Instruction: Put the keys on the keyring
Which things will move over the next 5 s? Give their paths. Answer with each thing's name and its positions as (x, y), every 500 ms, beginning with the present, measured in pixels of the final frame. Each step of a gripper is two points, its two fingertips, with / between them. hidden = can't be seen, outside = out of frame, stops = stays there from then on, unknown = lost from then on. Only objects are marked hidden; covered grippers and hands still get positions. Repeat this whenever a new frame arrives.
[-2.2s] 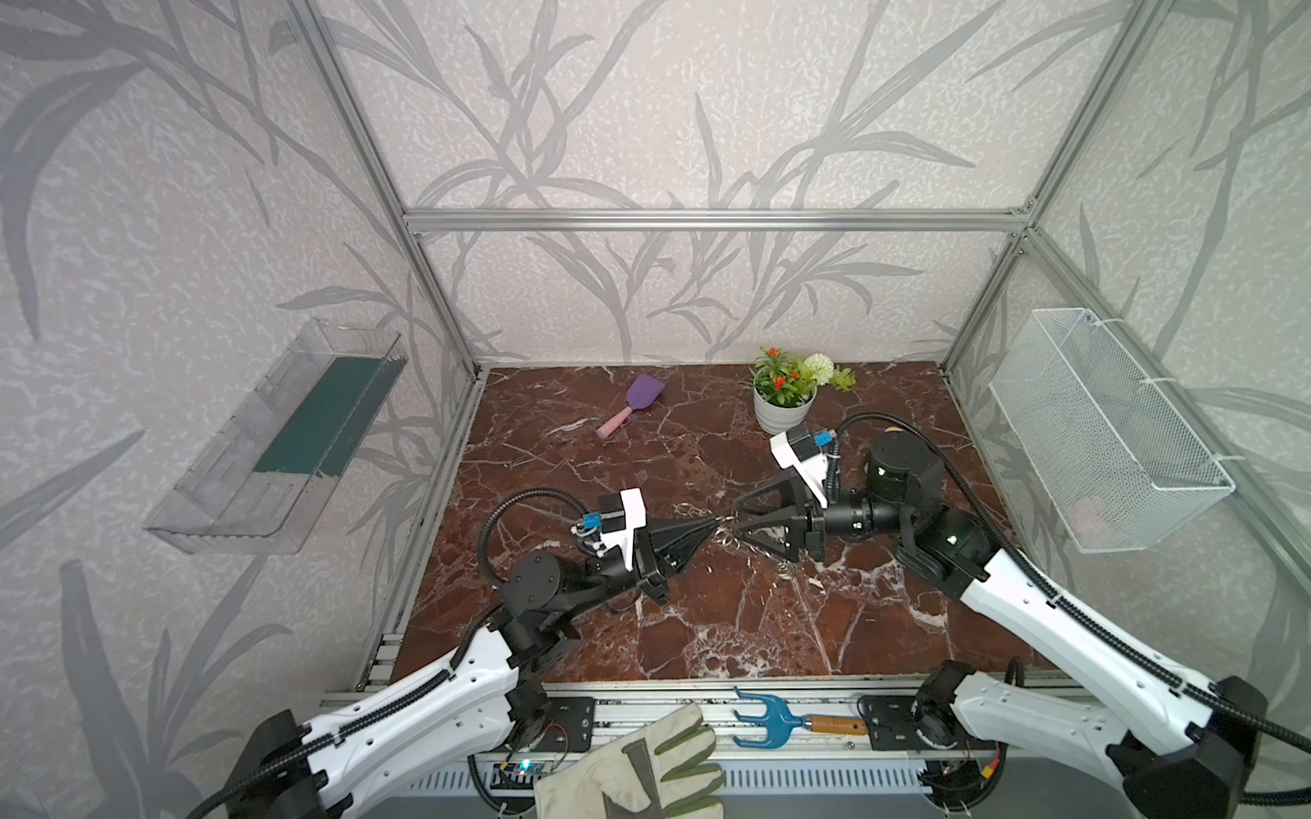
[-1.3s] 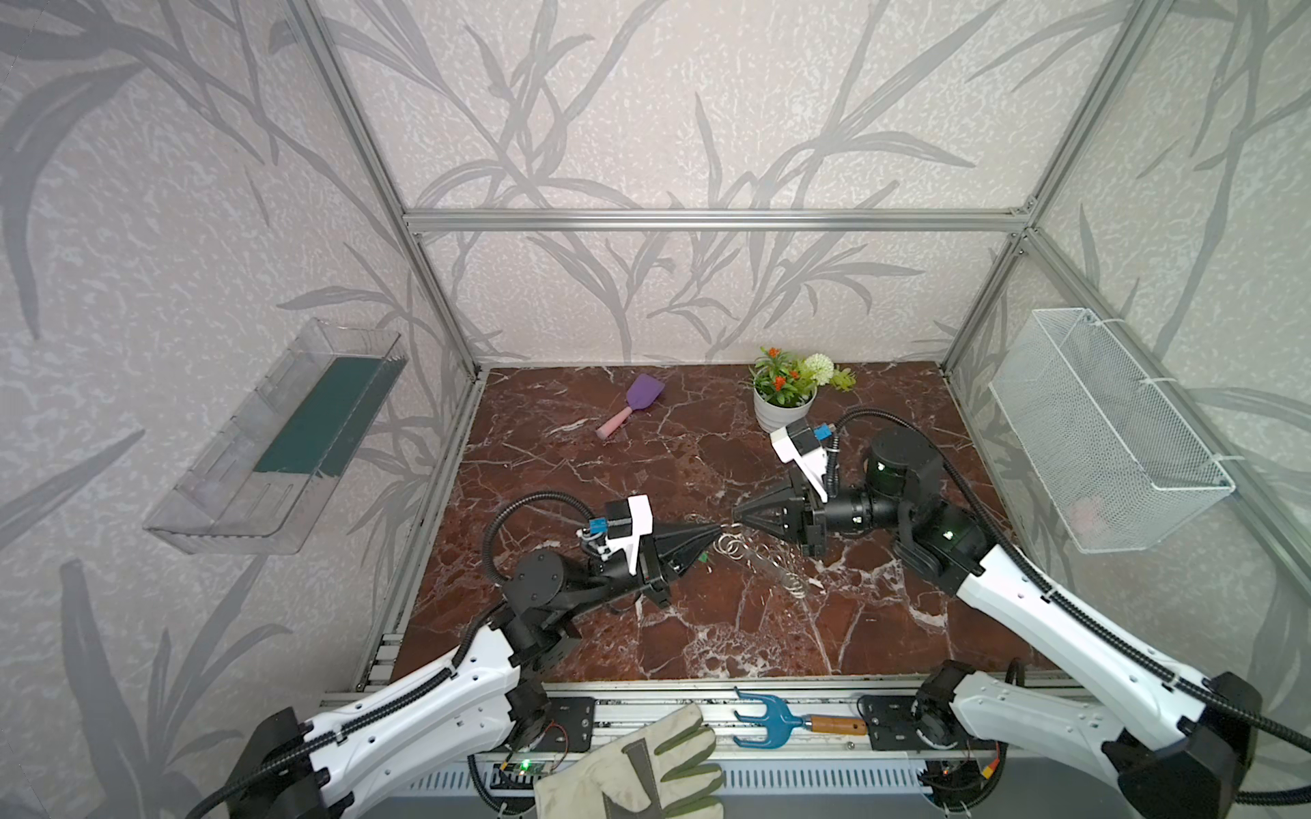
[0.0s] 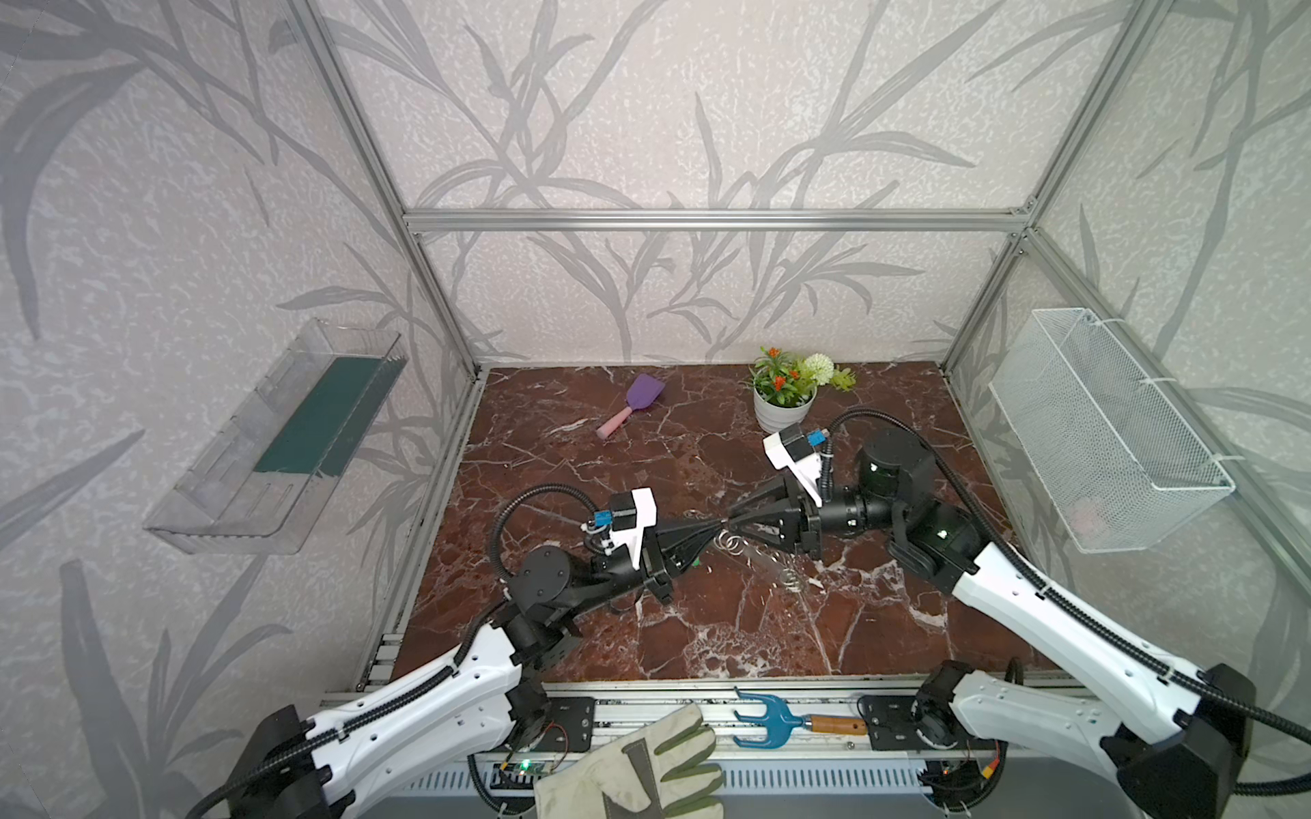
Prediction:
metal keyring holder with rings: (762, 557) (756, 563) (746, 555) (721, 571) (696, 578) (689, 575) (705, 581) (725, 586) (742, 586) (740, 588) (737, 569)
yellow-capped key: hidden hidden hidden (699, 534) hidden (742, 561) hidden (696, 547) (686, 551) (682, 559) hidden
robot's left gripper: (721, 524)/(721, 524) (720, 512)/(720, 512) (714, 503)/(720, 510) (690, 498)/(701, 522) (707, 518)/(711, 543) (715, 512)/(719, 538) (720, 521)/(721, 535) (717, 526)/(718, 534) (719, 537)/(719, 537) (715, 538)/(715, 539) (704, 525)/(704, 526)

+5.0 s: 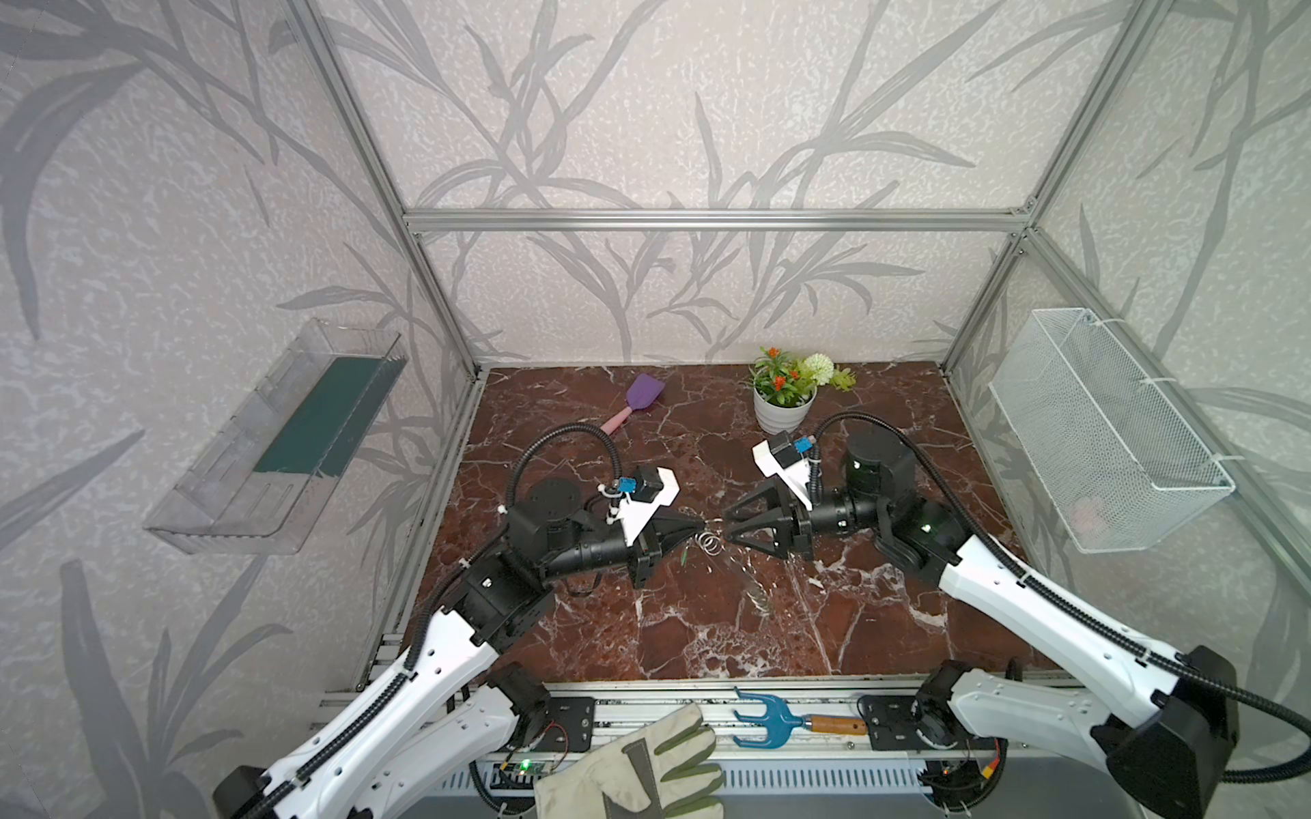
metal keyring holder with rings: (737, 569) (739, 555) (737, 550) (737, 548) (736, 545) (737, 541) (737, 543) (738, 551) (741, 561) (739, 564) (732, 571)
red-capped key: hidden hidden hidden hidden hidden hidden (707, 536) (714, 545) (717, 556) stops
robot's left gripper: (704, 525)/(704, 526) (705, 522)/(705, 522) (697, 519)/(697, 520) (694, 514)/(694, 515) (691, 509)/(691, 509) (700, 502)/(700, 502) (692, 501)/(692, 502) (701, 512)/(701, 512) (704, 517)/(704, 517) (705, 518)/(705, 518) (698, 507)/(707, 524)

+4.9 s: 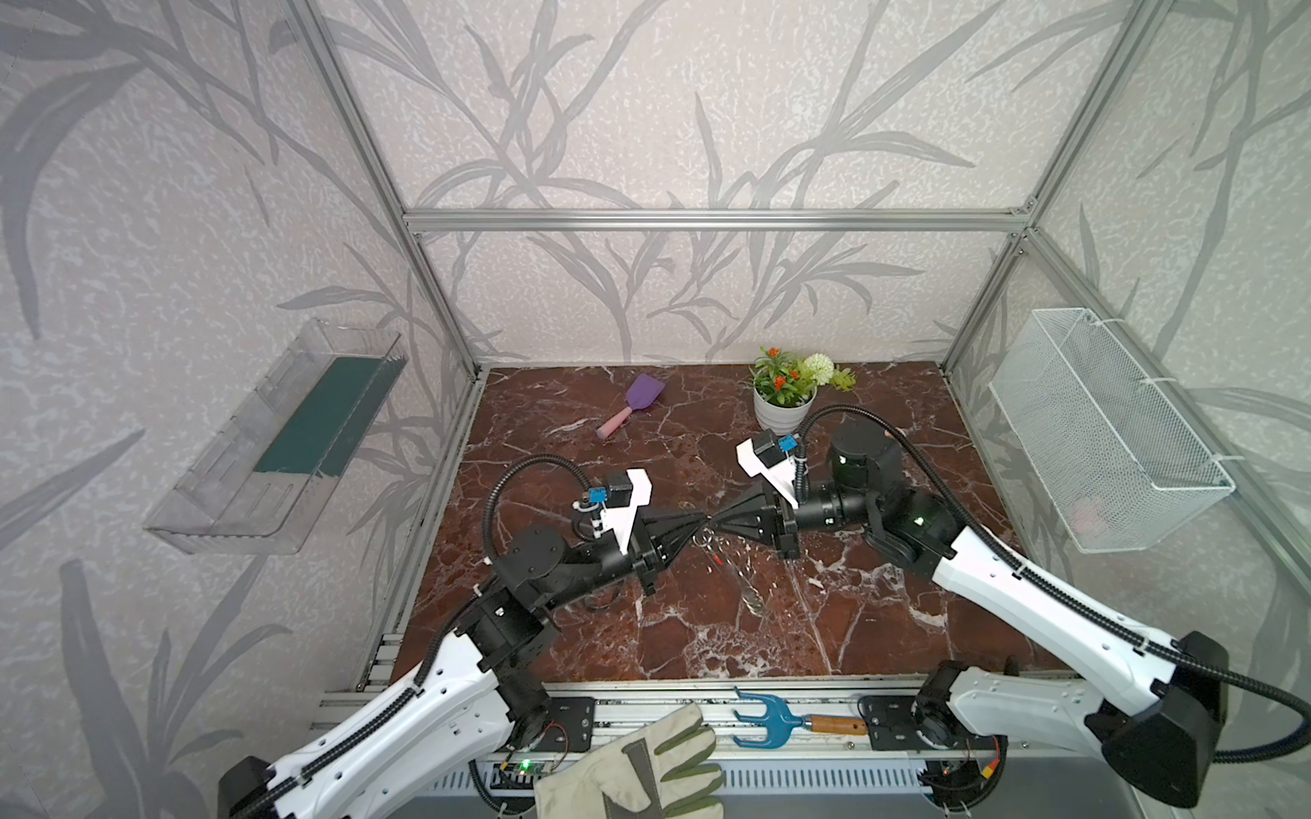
metal keyring holder with rings: (735, 567) (719, 584) (710, 599) (725, 602) (727, 605) (719, 606) (730, 609) (728, 617) (747, 594) (753, 573) (747, 563)
yellow-capped key: hidden hidden (731, 561) (708, 559) hidden hidden (696, 565) hidden hidden hidden hidden
robot's left gripper: (705, 515)/(706, 518) (682, 516)/(693, 547) (711, 527)/(716, 556) (723, 535)/(724, 547) (719, 542)/(720, 552) (722, 547)/(722, 552) (724, 554)/(724, 554) (717, 564)/(717, 564) (719, 546)/(719, 546) (711, 527)/(711, 527) (705, 518)/(705, 518)
robot's right gripper: (710, 523)/(710, 522) (718, 537)/(718, 536) (722, 547)/(722, 546) (723, 550)/(723, 549) (723, 550)/(723, 549) (724, 550)/(724, 549) (727, 554)/(727, 553) (728, 554)/(727, 543) (735, 536)/(736, 512) (729, 529)/(729, 519) (726, 522)/(726, 521)

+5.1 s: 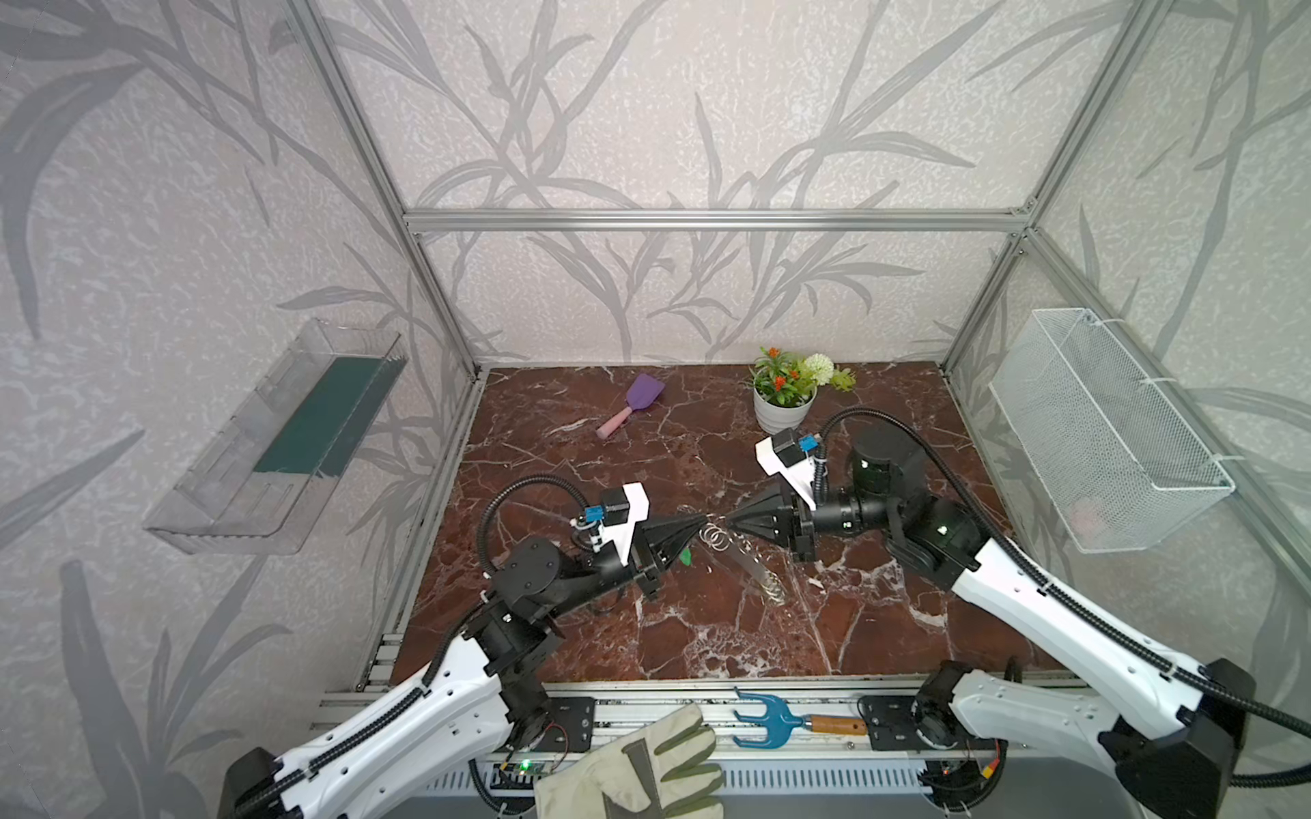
metal keyring holder with rings: (746, 561) (748, 541) (748, 530) (751, 542) (754, 553) (748, 559) (737, 572) (724, 579) (748, 575) (742, 586) (733, 596)
yellow-capped key: hidden hidden hidden hidden hidden hidden (711, 520) (710, 544) (690, 553) stops
robot's left gripper: (704, 515)/(704, 515) (700, 498)/(700, 498) (699, 496)/(699, 496) (705, 503)/(705, 504) (710, 507)/(710, 507) (710, 506)/(710, 506) (694, 497)/(710, 529) (706, 508)/(713, 536) (715, 516)/(718, 535) stops
robot's right gripper: (726, 521)/(726, 520) (721, 518)/(721, 512) (737, 498)/(740, 484) (731, 508)/(732, 486) (721, 511)/(720, 500) (720, 511)/(720, 510) (723, 512)/(723, 511) (728, 527)/(728, 526) (726, 535)/(726, 534) stops

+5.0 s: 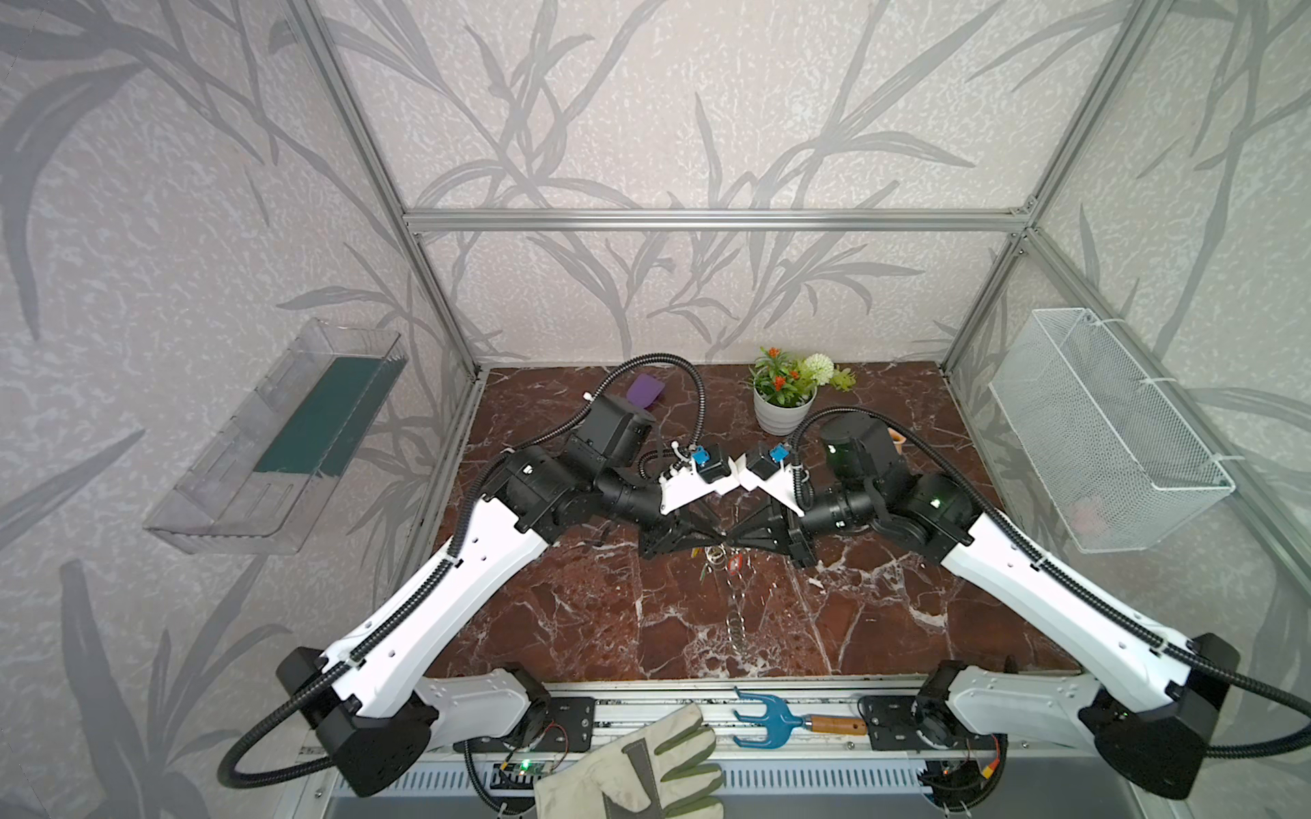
metal keyring holder with rings: (733, 596) (736, 593) (745, 588) (755, 574) (758, 563) (759, 560) (762, 546) (762, 544) (759, 542) stops
robot's left gripper: (720, 527)/(722, 543) (722, 523)/(725, 542) (716, 519)/(720, 539) (721, 533)/(721, 534) (717, 534)/(717, 534) (716, 527)/(716, 527) (718, 513)/(718, 513) (719, 517)/(720, 517) (717, 508)/(717, 508) (725, 491)/(725, 492) (728, 483)/(728, 484)
robot's right gripper: (727, 540)/(727, 539) (727, 540)/(727, 539) (725, 536)/(725, 534) (725, 533)/(725, 532) (741, 521)/(742, 499) (737, 518)/(737, 501) (736, 522)/(735, 513) (734, 516)/(734, 515) (733, 515)/(733, 514) (731, 510)/(731, 505) (727, 507)/(727, 501)

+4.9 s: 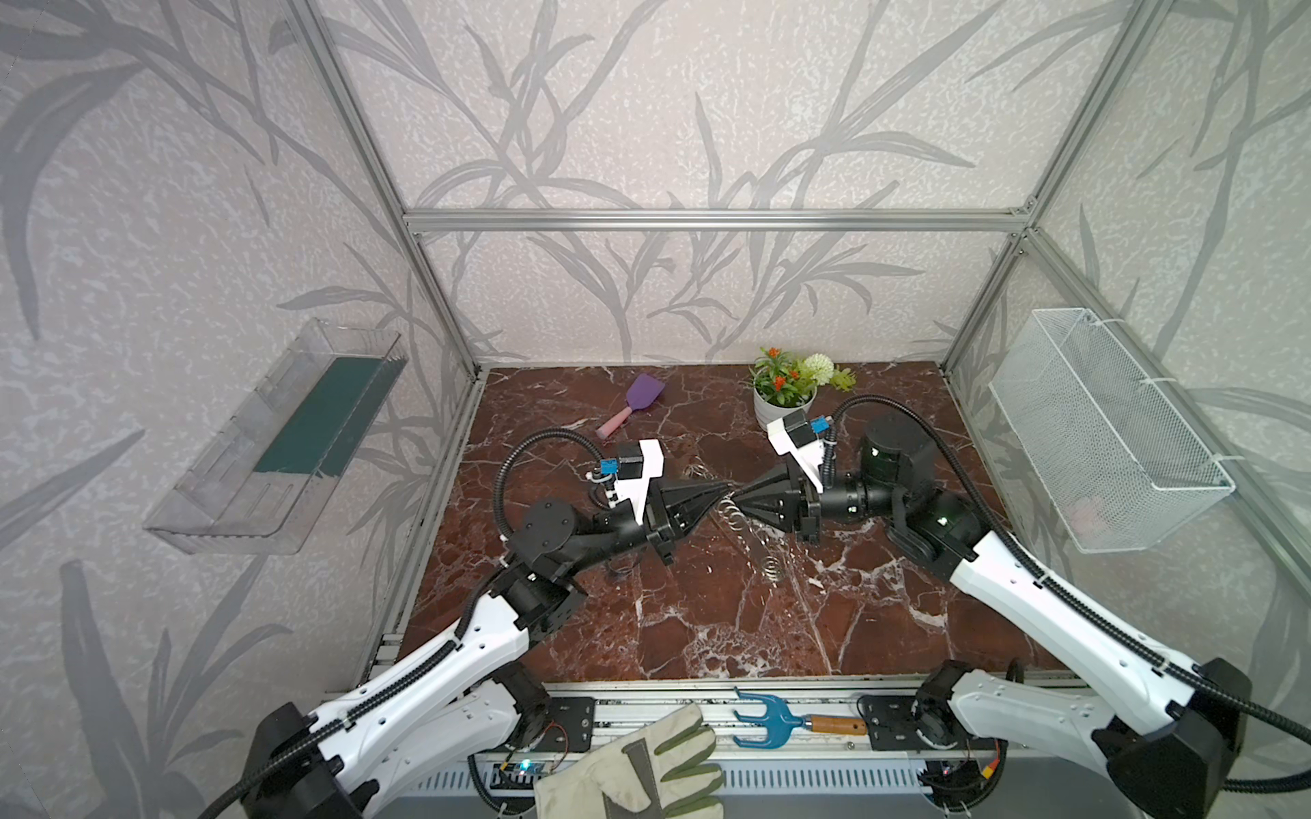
metal keyring holder with rings: (754, 538) (735, 549) (756, 545) (756, 549) (758, 549) (748, 561) (751, 568) (755, 575) (759, 579) stops
red-capped key: hidden hidden (735, 543) (735, 547) hidden hidden hidden hidden hidden (737, 571) (737, 573)
robot's left gripper: (727, 485)/(727, 485) (736, 484)/(736, 484) (730, 494)/(730, 494) (729, 496)/(729, 496) (729, 497)/(729, 497) (728, 497)/(728, 497) (715, 485)/(725, 504) (714, 501)/(718, 521) (722, 522)/(723, 541) stops
robot's right gripper: (729, 506)/(729, 500) (725, 516)/(724, 503) (741, 518)/(744, 496) (736, 512)/(739, 494) (730, 506)/(731, 496) (728, 504)/(728, 503) (731, 506)/(731, 505) (734, 515)/(734, 514) (734, 529)/(734, 528) stops

